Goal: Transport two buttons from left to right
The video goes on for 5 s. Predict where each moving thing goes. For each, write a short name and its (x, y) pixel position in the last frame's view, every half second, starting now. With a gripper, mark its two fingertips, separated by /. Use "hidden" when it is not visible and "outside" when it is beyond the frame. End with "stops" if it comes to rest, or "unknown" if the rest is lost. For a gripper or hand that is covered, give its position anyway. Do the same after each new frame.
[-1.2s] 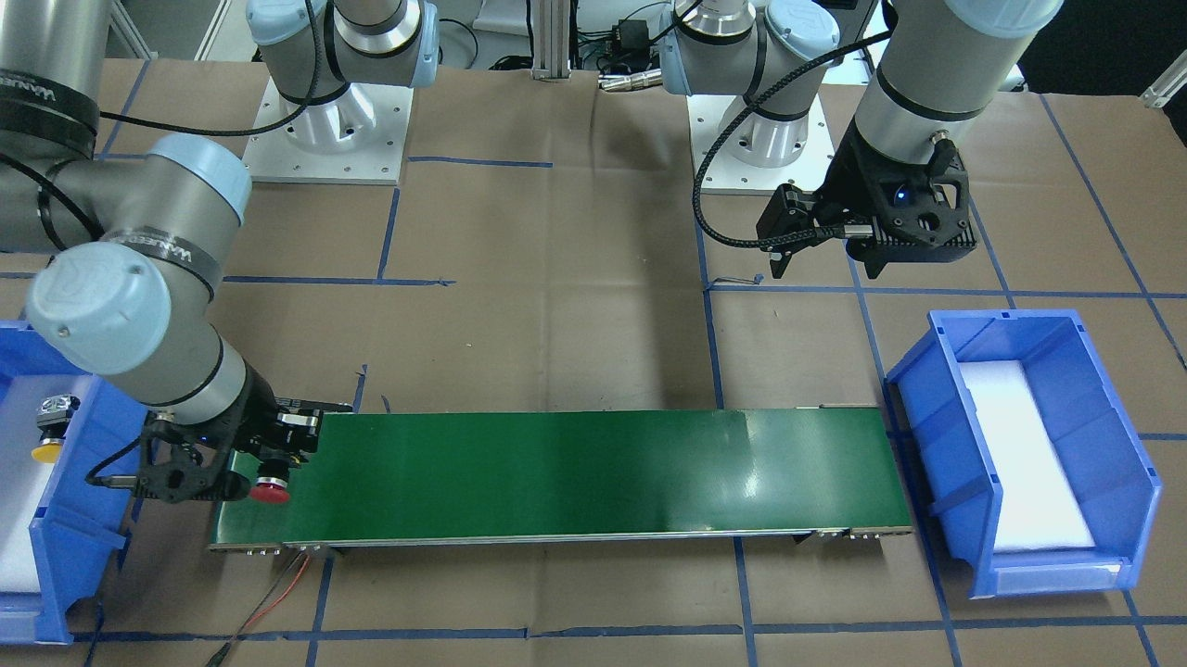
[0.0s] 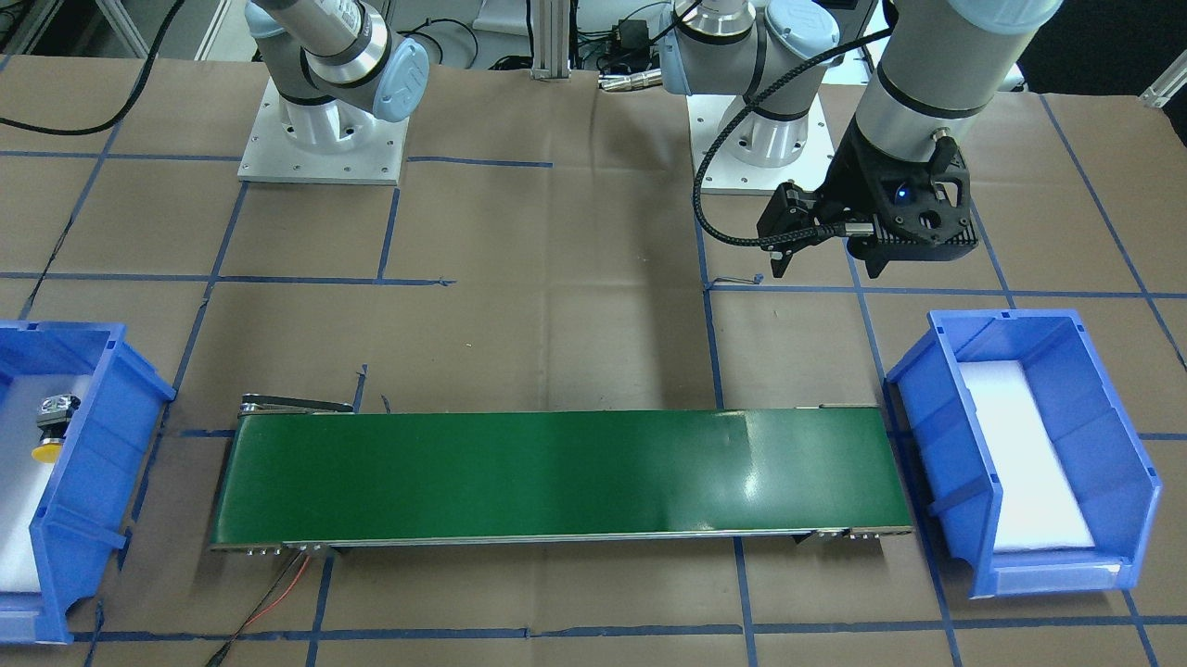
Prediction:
robot's right gripper: outside outside (17, 512)/outside (29, 514)/outside outside outside (107, 367)/outside (254, 278)/(157, 269) (331, 236)/(236, 226) (356, 218)/(264, 208) (358, 218)/(265, 209)

